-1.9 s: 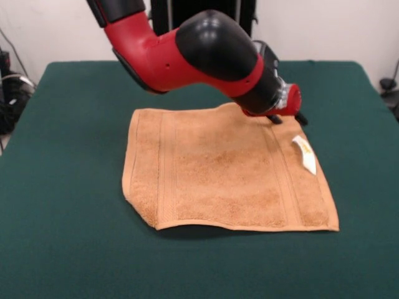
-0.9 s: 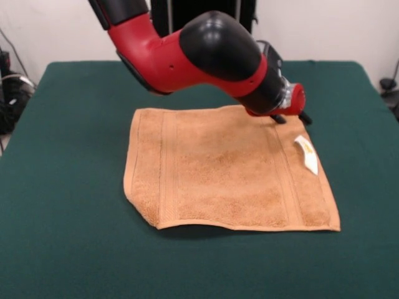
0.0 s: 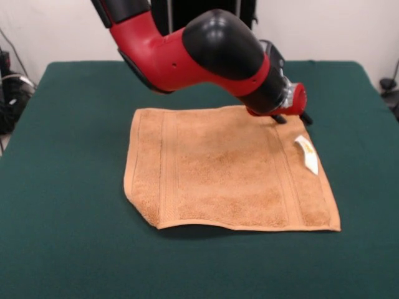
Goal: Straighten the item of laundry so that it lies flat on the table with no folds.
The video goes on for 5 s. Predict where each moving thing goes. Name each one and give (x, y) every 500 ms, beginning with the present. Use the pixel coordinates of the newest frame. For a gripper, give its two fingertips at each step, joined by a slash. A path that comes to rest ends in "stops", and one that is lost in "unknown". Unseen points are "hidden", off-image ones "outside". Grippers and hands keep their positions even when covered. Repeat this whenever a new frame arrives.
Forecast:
orange towel: (228, 168) (229, 168) (229, 168) (229, 168) (229, 168) (233, 166) (237, 163) stops
gripper: (310, 124)/(290, 124) (310, 124)/(291, 124) (311, 125)/(292, 125) (312, 125)/(292, 125) (312, 125)/(292, 124) (320, 122)/(299, 122) (350, 80)/(329, 81) (334, 40)/(313, 40) (292, 65)/(272, 64) (263, 96)/(241, 93) (251, 113)/(227, 109)

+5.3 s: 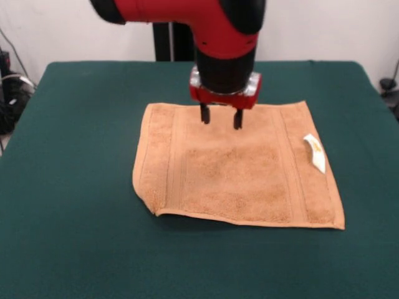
gripper: (236, 129)/(213, 124) (209, 149)/(188, 144) (212, 151)/(194, 144) (220, 143)/(204, 137) (229, 118)/(211, 113) (231, 102)/(212, 97) (249, 114)/(230, 110) (267, 127)/(249, 123) (296, 116)/(278, 112) (307, 118)/(290, 114) (309, 128)/(292, 125)

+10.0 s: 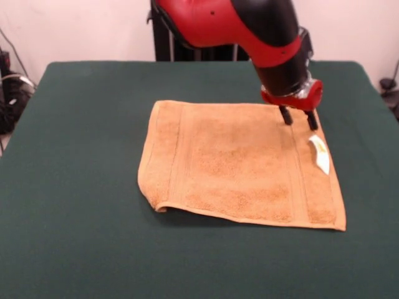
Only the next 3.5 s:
orange towel: (242, 162) (243, 161) (260, 156) (301, 139) (321, 122) (313, 114) (306, 113) (306, 113)
gripper: (315, 129)/(296, 125) (313, 129)/(296, 125) (321, 127)/(305, 123) (368, 110)/(351, 108) (390, 90)/(372, 89) (334, 73)/(316, 73) (253, 74)/(235, 71) (193, 64)/(173, 57)

